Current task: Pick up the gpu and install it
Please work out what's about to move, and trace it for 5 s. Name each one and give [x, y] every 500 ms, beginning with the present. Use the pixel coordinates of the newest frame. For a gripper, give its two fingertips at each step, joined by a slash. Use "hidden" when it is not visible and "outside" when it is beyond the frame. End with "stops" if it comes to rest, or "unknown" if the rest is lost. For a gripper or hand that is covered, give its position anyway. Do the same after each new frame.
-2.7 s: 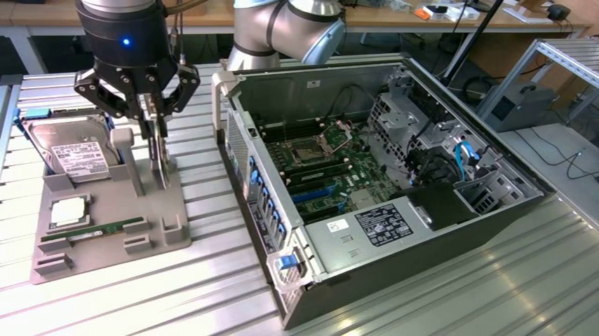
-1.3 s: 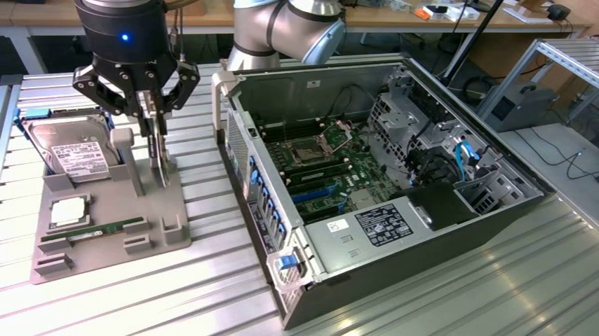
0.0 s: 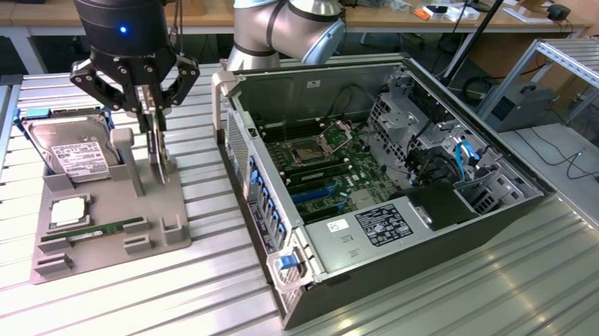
graphics card with metal bracket: [155, 140] [155, 139] [154, 137] [154, 136] [154, 135] [154, 134] [154, 133] [154, 132] [153, 131] stops

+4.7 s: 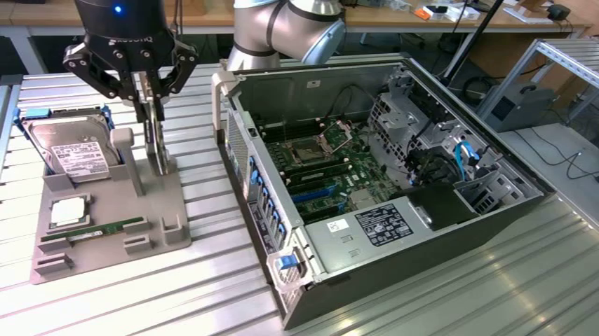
graphics card with metal bracket: [153, 129] [152, 126] [152, 124] [151, 122] [151, 120] [150, 118] [150, 116] [150, 115] [149, 112] stops
gripper: [158, 116]/[144, 117] [158, 114]/[144, 116] [157, 112]/[143, 113] [157, 109]/[142, 110] [156, 107]/[142, 108] [156, 105]/[141, 106] [156, 104]/[141, 105] [155, 102]/[141, 103] [155, 101]/[140, 102] stops

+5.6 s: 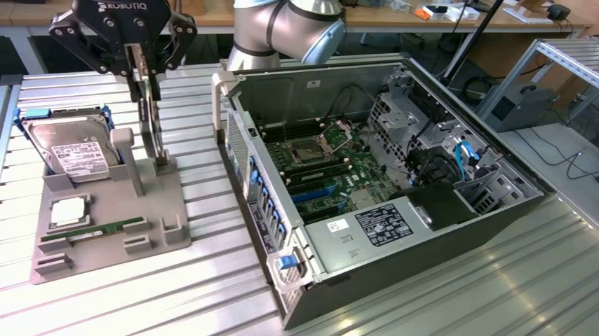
graphics card with metal bracket: [148, 106] [148, 105] [148, 103] [147, 100] [146, 97] [145, 94] [144, 92] [144, 90] [143, 87] [148, 86] [153, 86]
gripper: [154, 95]/[139, 96] [154, 94]/[138, 95] [153, 92]/[138, 93] [153, 90]/[138, 91] [152, 87]/[137, 88] [152, 84]/[136, 85] [151, 81]/[135, 82] [150, 77]/[134, 78] [150, 76]/[134, 77] [150, 76]/[134, 77] [155, 75]/[140, 76]

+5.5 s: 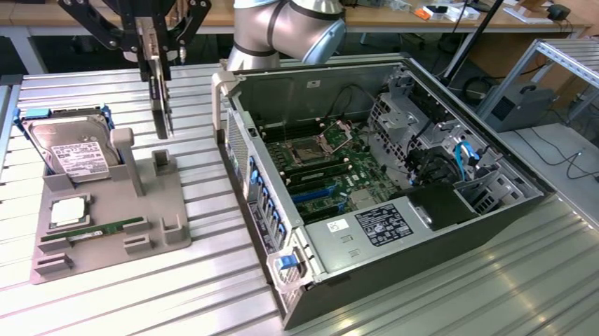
graphics card with metal bracket: [159, 85] [165, 84] [168, 84] [171, 84] [173, 84] [176, 83] [178, 83] [181, 83] [184, 83] [187, 82] [191, 82]
gripper: [165, 75]/[149, 76] [170, 74]/[155, 75] [173, 74]/[158, 75] [176, 74]/[161, 75] [178, 74]/[163, 75] [180, 74]/[165, 75] [182, 74]/[167, 75] [185, 74]/[170, 75] [188, 74]/[173, 75] [191, 74]/[176, 75] [194, 74]/[179, 75]

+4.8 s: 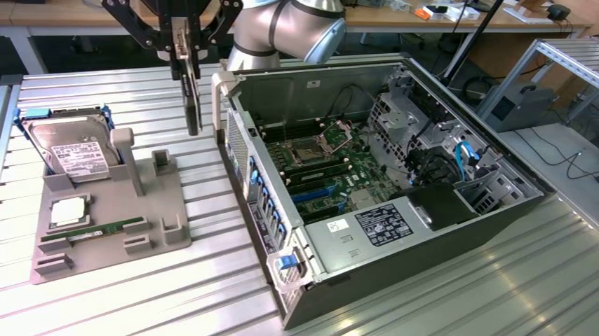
graphics card with metal bracket: [189, 82] [193, 82] [196, 82] [200, 82] [204, 81] [209, 81] [212, 81] [213, 80] [214, 80] [217, 81] [224, 87]
gripper: [192, 74]/[178, 75] [195, 74]/[181, 74] [199, 73]/[184, 74] [202, 73]/[188, 74] [206, 73]/[192, 74] [210, 73]/[196, 74] [213, 73]/[199, 73] [215, 73]/[201, 73] [215, 73]/[201, 73] [218, 73]/[204, 74] [225, 77]/[211, 78]

